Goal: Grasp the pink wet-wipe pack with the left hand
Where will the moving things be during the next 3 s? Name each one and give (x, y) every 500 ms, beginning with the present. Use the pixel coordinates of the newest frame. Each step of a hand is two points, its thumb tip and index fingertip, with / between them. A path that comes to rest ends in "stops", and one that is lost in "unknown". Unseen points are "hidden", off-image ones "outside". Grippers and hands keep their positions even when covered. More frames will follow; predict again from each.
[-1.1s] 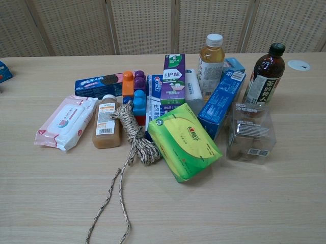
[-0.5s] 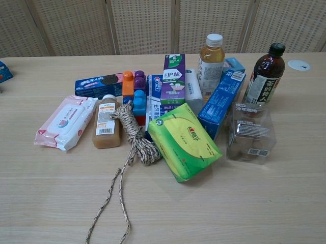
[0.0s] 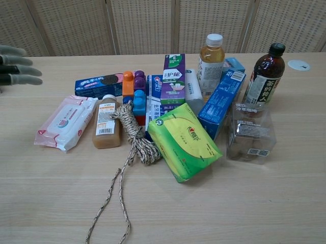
pink wet-wipe pack: (67, 123) (67, 123) (67, 123) (67, 123) (67, 123) (59, 123) (54, 99)
left robot hand: (0, 104)/(41, 82) (11, 119)/(70, 104) (22, 121)/(80, 117) (30, 127)/(87, 125) (39, 128)/(92, 132) (45, 129)/(92, 132) (37, 110)/(77, 105)

